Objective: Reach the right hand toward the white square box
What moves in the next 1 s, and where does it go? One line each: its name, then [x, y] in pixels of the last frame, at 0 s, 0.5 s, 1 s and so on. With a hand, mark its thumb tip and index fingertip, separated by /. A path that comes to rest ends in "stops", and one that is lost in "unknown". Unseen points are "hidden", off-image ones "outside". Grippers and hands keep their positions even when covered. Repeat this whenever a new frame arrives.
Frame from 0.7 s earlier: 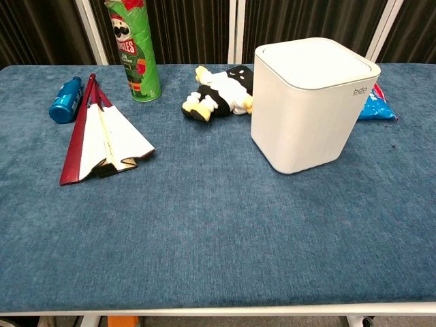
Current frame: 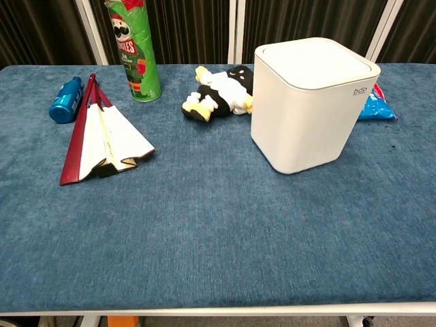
right robot hand: outside [383, 97]/[345, 61] [361, 102]/[326, 68]

